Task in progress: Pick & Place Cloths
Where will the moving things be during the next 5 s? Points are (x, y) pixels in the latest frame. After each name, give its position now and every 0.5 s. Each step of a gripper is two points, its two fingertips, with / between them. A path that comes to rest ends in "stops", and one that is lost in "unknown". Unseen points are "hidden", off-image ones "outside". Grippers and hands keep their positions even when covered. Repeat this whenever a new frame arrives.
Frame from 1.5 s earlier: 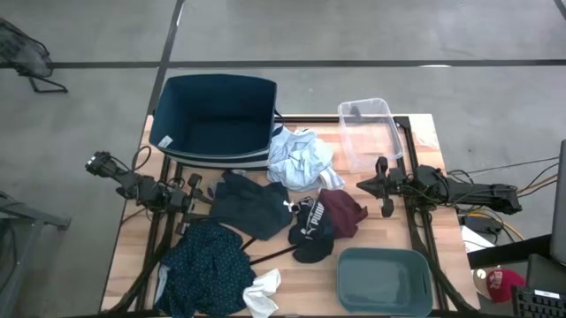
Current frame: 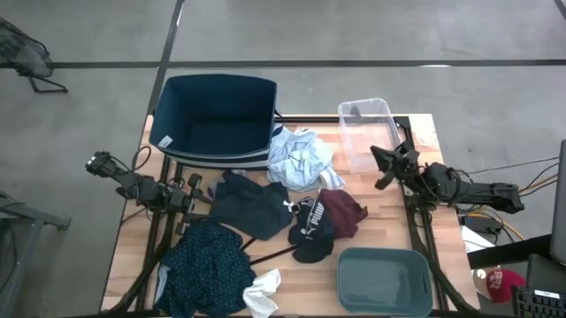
maroon underwear: (341, 213) (341, 213) (341, 213) (341, 213) (341, 213) (341, 213) (344, 210) (350, 205) (356, 201) (369, 231) (370, 270)
robot's right gripper: (371, 146)/(371, 146) (369, 152)/(369, 152) (359, 152)/(359, 152) (339, 171)/(339, 171) (338, 188)/(342, 180) (333, 205)/(339, 193) (337, 206)/(340, 201) (345, 194)/(345, 194) (365, 192)/(365, 192) (377, 229)/(377, 229) (377, 271)/(377, 271)

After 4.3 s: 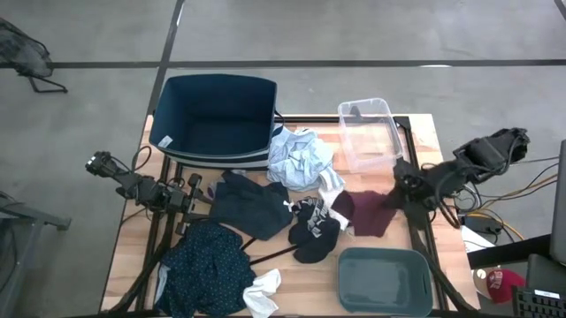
maroon underwear: (368, 212) (370, 261) (370, 284) stops
robot's right gripper: (378, 208)/(378, 208) (378, 258)/(378, 258) (378, 281)/(378, 281) (375, 278)/(376, 276) (361, 273)/(365, 262) (337, 245)/(341, 233) (317, 233)/(321, 221) (314, 237)/(320, 222) (314, 238)/(319, 223) (314, 231)/(314, 230) (314, 223)/(314, 223)

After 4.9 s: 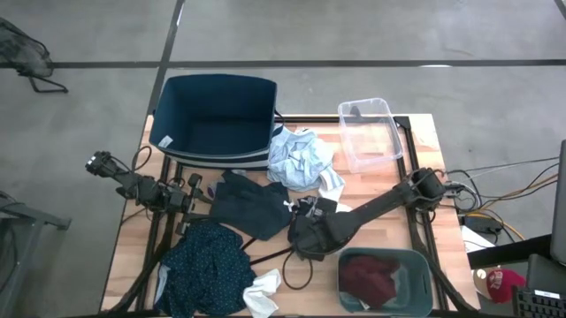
black Puma underwear: (314, 230) (321, 225) (352, 246) (394, 268) (385, 276) (380, 281) stops
robot's left gripper: (216, 206)/(213, 217) (216, 206)/(213, 217) (216, 206)/(213, 217) (216, 206)/(213, 217) (216, 206)/(213, 217) (216, 206)/(213, 217) (216, 206)/(213, 217) (216, 206)/(213, 217) (216, 206)/(213, 217) (213, 201)/(209, 211) (206, 191)/(201, 201)
robot's right gripper: (313, 225)/(313, 225) (328, 221)/(328, 220) (364, 232)/(364, 232) (399, 255)/(399, 255) (389, 276)/(389, 275) (377, 278)/(379, 272) (357, 267)/(362, 254) (329, 253)/(331, 243) (330, 242)/(330, 242) (331, 245)/(331, 245) (332, 255)/(332, 255)

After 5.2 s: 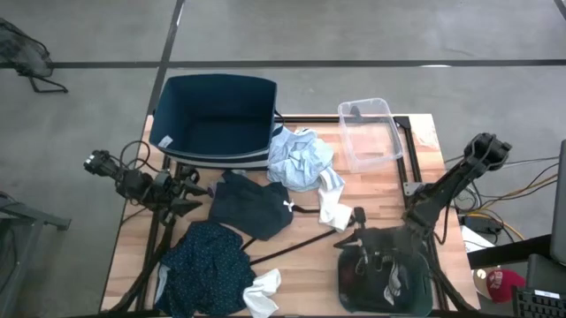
dark gray underwear with white bow: (251, 207) (251, 207) (251, 207) (251, 207) (251, 207) (253, 208) (262, 209) (274, 210) (284, 212) (282, 219) (280, 225)
robot's left gripper: (207, 193)/(201, 203) (228, 206)/(225, 217) (244, 205)/(244, 217) (252, 205)/(255, 217) (251, 203)/(254, 218) (255, 212)/(256, 217) (261, 207)/(261, 207) (274, 200)/(274, 201) (282, 205)/(282, 206) (284, 216)/(284, 217) (283, 222)/(283, 223)
robot's right gripper: (333, 246)/(333, 246) (331, 239)/(331, 239) (331, 240)/(331, 240) (331, 240)/(331, 240) (331, 240)/(331, 240) (331, 240)/(331, 240) (331, 238)/(331, 238) (325, 227)/(326, 221) (306, 230)/(311, 209) (286, 233)/(292, 211) (280, 230)/(283, 217)

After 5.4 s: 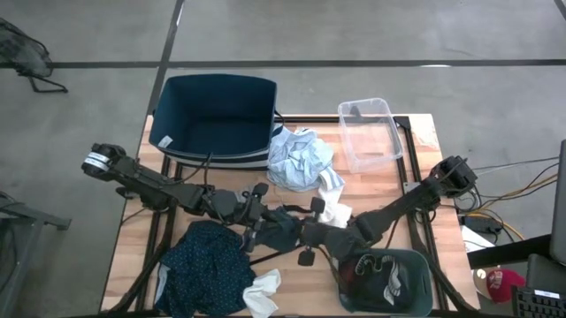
dark gray underwear with white bow: (278, 230) (316, 243) (354, 256) (377, 268) (378, 277) stops
robot's left gripper: (283, 222)/(283, 223) (282, 222)/(280, 229) (280, 223)/(279, 230) (280, 223)/(278, 230) (279, 223)/(278, 230) (280, 220)/(279, 227) (275, 222)/(274, 229) (251, 213)/(251, 213) (236, 206)/(236, 206) (227, 206)/(227, 207) (221, 205)/(220, 206)
robot's right gripper: (284, 225)/(285, 223) (314, 219)/(314, 218) (359, 240)/(359, 239) (387, 268)/(388, 266) (381, 275)/(384, 270) (370, 276)/(378, 263) (351, 265)/(358, 247) (330, 222)/(332, 215) (308, 214)/(308, 214) (312, 212)/(312, 212) (316, 213)/(316, 213)

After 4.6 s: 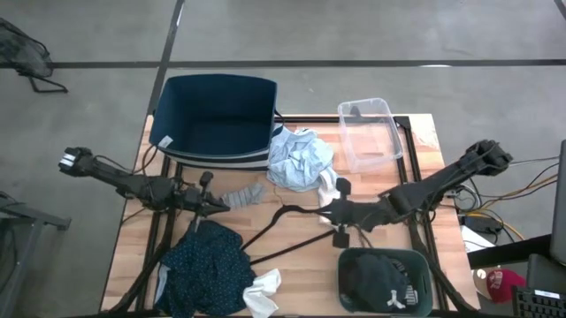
robot's right gripper: (314, 212)/(314, 212) (317, 212)/(317, 212) (330, 208)/(330, 208) (327, 209)/(327, 209) (320, 209)/(320, 209) (326, 210)/(330, 200) (328, 206)/(336, 195) (330, 209)/(336, 199) (329, 208)/(331, 204) (326, 206)/(326, 206) (326, 196)/(326, 196)

